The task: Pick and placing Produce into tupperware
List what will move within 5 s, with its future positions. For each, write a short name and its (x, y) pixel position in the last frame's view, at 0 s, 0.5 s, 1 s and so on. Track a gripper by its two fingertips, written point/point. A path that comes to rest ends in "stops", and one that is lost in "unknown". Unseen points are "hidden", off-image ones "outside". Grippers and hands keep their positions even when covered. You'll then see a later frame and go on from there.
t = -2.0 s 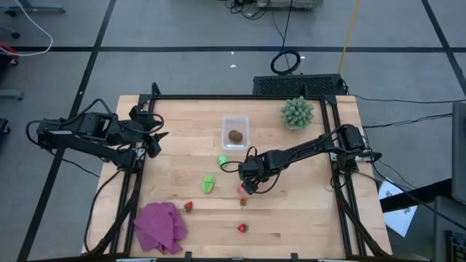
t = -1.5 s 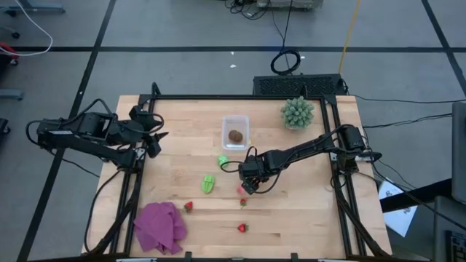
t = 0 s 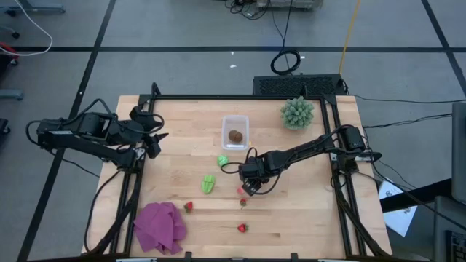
small pink toy fruit: hidden hidden hidden hidden (238, 135) (236, 125) hidden hidden hidden hidden hidden
robot's right gripper: (254, 183)/(259, 178) (254, 183)/(258, 179) (254, 181)/(258, 177) (252, 174)/(255, 170) (237, 144)/(240, 141) (234, 127)/(237, 124) stops

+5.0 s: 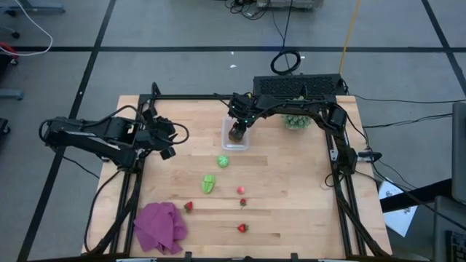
light green toy lettuce: (208, 183) (208, 183) (208, 183) (208, 183) (208, 183) (208, 183) (208, 183) (211, 187) (213, 190) stops
robot's left gripper: (173, 124)/(177, 134) (173, 124)/(177, 134) (173, 124)/(177, 134) (189, 151)/(191, 160) (205, 167)/(208, 175) (205, 168)/(210, 174) (203, 177)/(210, 180) (213, 179)/(222, 182) (211, 182)/(220, 184) (202, 180)/(212, 182) (201, 179)/(210, 181)
robot's right gripper: (236, 129)/(239, 125) (233, 129)/(238, 123) (229, 136)/(233, 129) (233, 163)/(237, 155) (240, 161)/(243, 152) (254, 123)/(258, 114) (262, 113)/(267, 104) (267, 121)/(270, 111) (269, 126)/(271, 117) stops

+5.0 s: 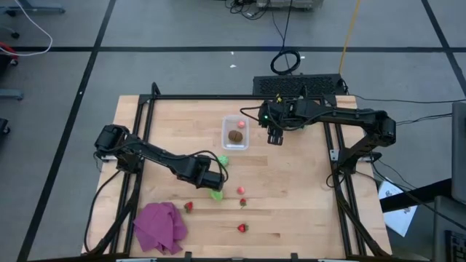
robot's left gripper: (201, 179)/(210, 181) (201, 176)/(210, 179) (201, 176)/(210, 180) (205, 176)/(214, 181) (205, 175)/(214, 180) (199, 175)/(210, 181) (204, 180)/(219, 187) (208, 185)/(224, 190) (210, 190)/(226, 195) stops

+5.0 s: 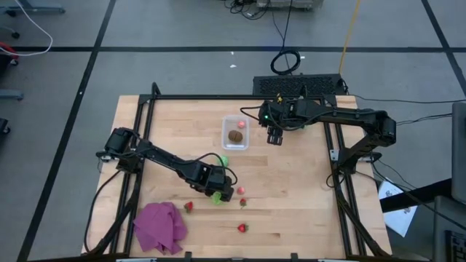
light green toy lettuce: (217, 195) (216, 194) (216, 188) (216, 165) (215, 142) (217, 121) (225, 116) (231, 115) (233, 118) (235, 121) (236, 124)
robot's left gripper: (210, 192)/(226, 197) (212, 191)/(223, 195) (215, 186)/(225, 190) (214, 178)/(223, 182) (214, 147)/(223, 152) (216, 117)/(224, 123) (226, 113)/(233, 118) (232, 115)/(238, 121) (233, 116)/(239, 122) (236, 118)/(242, 124) (235, 120)/(242, 126)
robot's right gripper: (269, 127)/(271, 117) (269, 127)/(271, 117) (269, 127)/(271, 117) (269, 119)/(271, 110) (265, 114)/(267, 104) (265, 114)/(267, 105) (263, 104)/(267, 94) (261, 92)/(266, 83) stops

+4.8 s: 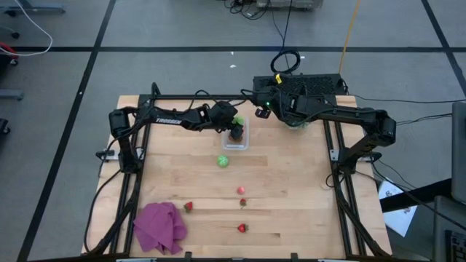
robot's left gripper: (236, 120)/(243, 126) (235, 123)/(242, 129) (238, 125)/(244, 131) (238, 126)/(244, 133) (237, 127)/(244, 135) (239, 121)/(247, 131) (207, 131)/(216, 140) (212, 149)/(220, 159) (216, 154)/(224, 164) (218, 156)/(226, 166) (219, 157)/(227, 167)

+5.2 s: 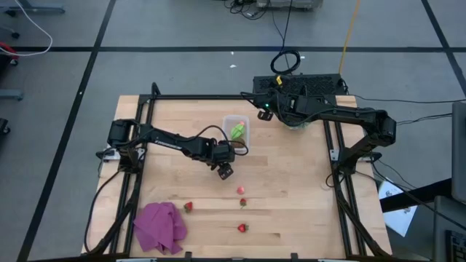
round green toy sprout: hidden hidden hidden hidden hidden hidden hidden (228, 143) (230, 135) (231, 128) (232, 124)
robot's left gripper: (219, 157)/(227, 167) (219, 155)/(227, 165) (219, 155)/(227, 164) (221, 158)/(226, 165) (221, 158)/(226, 165) (221, 163)/(226, 170) (220, 160)/(226, 167) (225, 139)/(231, 146) (227, 124)/(233, 130) stops

